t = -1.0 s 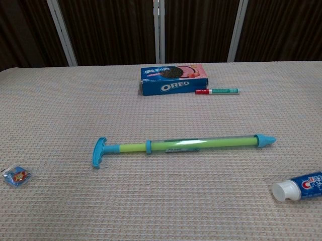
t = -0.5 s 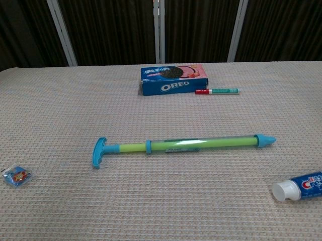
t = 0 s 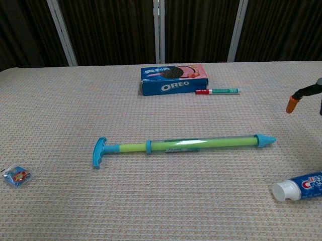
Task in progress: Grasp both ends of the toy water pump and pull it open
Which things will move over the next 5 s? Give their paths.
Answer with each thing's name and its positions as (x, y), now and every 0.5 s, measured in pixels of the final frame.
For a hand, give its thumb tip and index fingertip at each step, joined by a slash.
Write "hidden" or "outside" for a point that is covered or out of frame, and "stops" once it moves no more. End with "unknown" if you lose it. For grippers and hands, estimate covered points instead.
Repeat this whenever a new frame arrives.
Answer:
green and blue toy water pump: (181, 146) (181, 146) (181, 146) (180, 146) (180, 145) (178, 142) (174, 135) (175, 137) (176, 139) (176, 139) (177, 135)
left robot hand: outside outside outside outside (0, 102)/(2, 79) (47, 127)/(56, 107) (89, 140)/(99, 122) (104, 142)/(114, 127) (109, 145)/(116, 133) (110, 146)/(113, 137) (104, 144)/(107, 135)
right robot hand: (321, 136)/(288, 112) (283, 151)/(260, 129) (264, 149)/(249, 134) (257, 147)/(246, 137) (256, 144)/(248, 135) (254, 142)/(247, 134) (249, 140)/(243, 132) (250, 141)/(244, 132) (251, 142)/(245, 133) (252, 142)/(245, 133) (258, 136)/(252, 128)

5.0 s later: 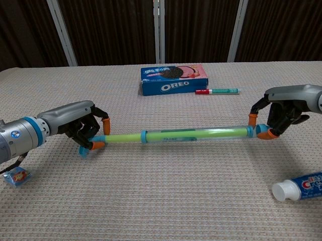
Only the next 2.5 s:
green and blue toy water pump: (177, 135) (180, 128) (181, 123) (181, 118) (179, 119) (168, 129)
left robot hand: (104, 144)/(107, 135) (86, 138)/(87, 130) (70, 135)/(71, 127) (55, 132)/(55, 124) (48, 130)/(52, 120) (42, 130)/(56, 109)
right robot hand: (258, 136)/(252, 128) (275, 126)/(268, 120) (289, 120)/(282, 114) (301, 114)/(294, 108) (306, 114)/(296, 105) (308, 117)/(290, 99)

